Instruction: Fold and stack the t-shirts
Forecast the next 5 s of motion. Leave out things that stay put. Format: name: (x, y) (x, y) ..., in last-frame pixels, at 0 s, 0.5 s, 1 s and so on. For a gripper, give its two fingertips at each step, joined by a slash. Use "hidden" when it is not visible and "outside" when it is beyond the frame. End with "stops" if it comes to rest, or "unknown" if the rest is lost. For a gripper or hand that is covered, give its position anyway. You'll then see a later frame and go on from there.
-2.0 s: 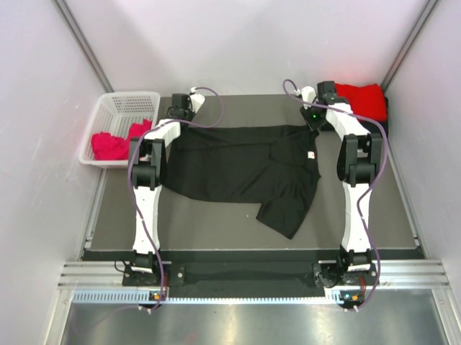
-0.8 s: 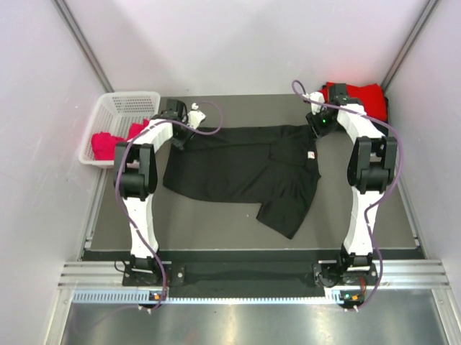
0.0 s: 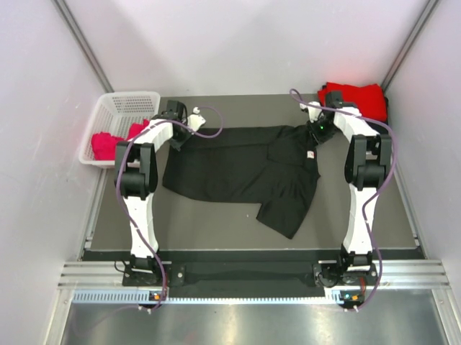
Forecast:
robot's left gripper: (178, 147)/(178, 147) (175, 140)/(175, 140) (176, 126)/(180, 129) (184, 133)/(185, 133) (184, 133)/(185, 134) (183, 133)/(185, 133) (183, 131)/(183, 131) (182, 130)/(182, 130) (181, 129)/(181, 130) (178, 129)/(178, 129) (174, 127)/(174, 127)
robot's right gripper: (315, 147)/(316, 146) (316, 143)/(316, 142) (313, 136)/(317, 134) (303, 129)/(307, 127) (302, 134)/(303, 133) (304, 139)/(304, 139) (308, 140)/(310, 139) (312, 131)/(318, 130) (310, 132)/(316, 130) (311, 128)/(311, 128) (308, 125)/(308, 125)

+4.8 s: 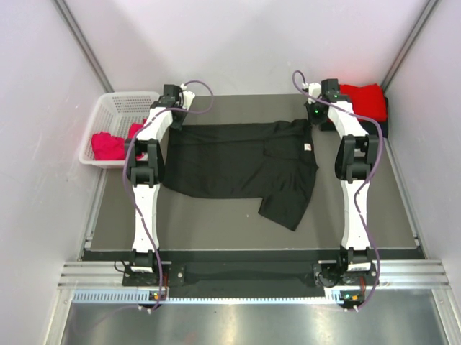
robot's left gripper: (175, 127)/(175, 127) (175, 122)/(175, 122) (169, 108)/(171, 109) (168, 151)/(171, 152) (161, 151)/(163, 152) (155, 150)/(158, 151) (155, 145)/(157, 146) (156, 152)/(158, 153) (160, 188)/(165, 191) (168, 188)/(169, 189) (177, 152)/(178, 153)
robot's right gripper: (308, 125)/(309, 125) (306, 124)/(312, 122) (313, 124)/(320, 118) (303, 200)/(301, 191) (301, 221)/(294, 213) (299, 226)/(292, 221) (297, 228)/(292, 223) (293, 217)/(293, 217) (288, 194)/(288, 194) stops

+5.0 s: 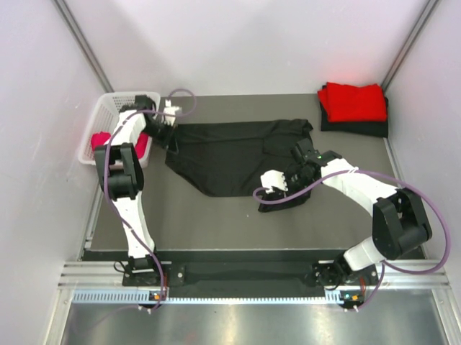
robot's left gripper: (177, 152)/(178, 153) (178, 168)/(182, 169) (177, 168)/(182, 170) (179, 170)/(183, 172) (182, 168)/(182, 168) (175, 156)/(179, 158) (177, 166)/(184, 168) (181, 165)/(185, 166) (184, 166)/(184, 166) (169, 164)/(169, 164) (163, 180)/(163, 180)
robot's right gripper: (288, 194)/(288, 194) (287, 193)/(287, 193) (287, 194)/(287, 194) (287, 194)/(287, 194) (287, 194)/(287, 194) (291, 190)/(291, 190) (290, 188)/(290, 188) (290, 189)/(290, 189) (291, 188)/(291, 188) (301, 173)/(301, 173) (312, 164)/(312, 164)

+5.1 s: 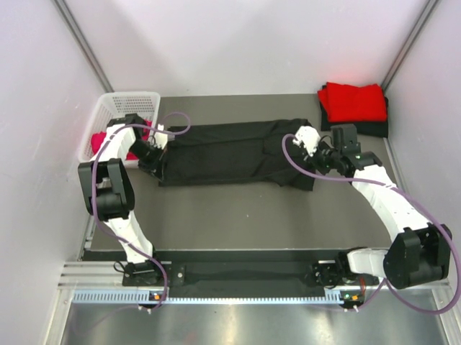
robot's left gripper: (162, 180)/(162, 180) (162, 178)/(162, 178) (162, 179)/(168, 183) (170, 183)/(175, 189) (168, 186)/(172, 191) (166, 189)/(170, 194) (166, 193)/(169, 197) (165, 195)/(168, 200) (167, 198)/(167, 198) (167, 183)/(167, 183) (168, 163)/(168, 163)
robot's right gripper: (312, 162)/(312, 162) (311, 152)/(311, 152) (306, 161)/(306, 161) (305, 164)/(305, 164) (305, 164)/(305, 164) (304, 166)/(304, 166) (303, 165)/(303, 165) (303, 165)/(303, 165) (304, 164)/(304, 164) (308, 143)/(308, 143) (305, 136)/(305, 136)

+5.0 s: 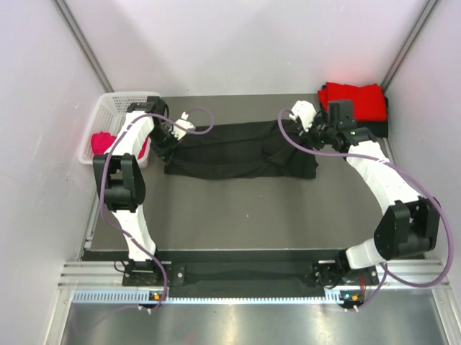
robot's left gripper: (167, 164)/(167, 164) (167, 161)/(167, 161) (168, 151)/(168, 151) (169, 138)/(173, 141) (185, 157)/(185, 157) (183, 164)/(183, 164) (178, 157)/(179, 158) (177, 147)/(178, 148) (175, 151)/(175, 151) (173, 153)/(173, 153) (174, 141)/(174, 141)
robot's right gripper: (306, 138)/(306, 138) (299, 126)/(299, 126) (294, 108)/(294, 108) (293, 109)/(298, 104) (285, 133)/(287, 129) (272, 135)/(275, 131) (263, 119)/(267, 115) (282, 129)/(287, 124) (287, 150)/(291, 146) (290, 153)/(294, 149) (290, 153)/(294, 149)

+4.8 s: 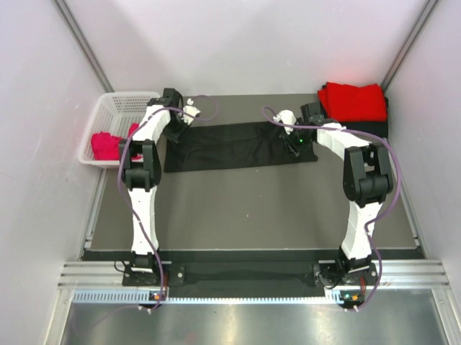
black t-shirt: (242, 145) (242, 145) (242, 145) (242, 146) (242, 148) (240, 155) (240, 164) (242, 171) (243, 175) (246, 177) (248, 178)
robot's left gripper: (175, 144)/(175, 144) (169, 135)/(175, 141) (168, 157)/(173, 164) (167, 164)/(171, 172) (169, 171)/(169, 171) (173, 199)/(173, 199) (191, 216)/(191, 216) (211, 229)/(211, 229) (233, 242)/(233, 242) (267, 244)/(267, 249) (238, 234)/(238, 238)
robot's right gripper: (290, 153)/(294, 149) (293, 156)/(297, 151) (293, 156)/(297, 152) (294, 153)/(299, 148) (294, 154)/(299, 149) (298, 143)/(304, 139) (299, 158)/(305, 154) (298, 156)/(303, 152) (288, 135)/(294, 131) (290, 134)/(297, 130) (290, 127)/(298, 123)

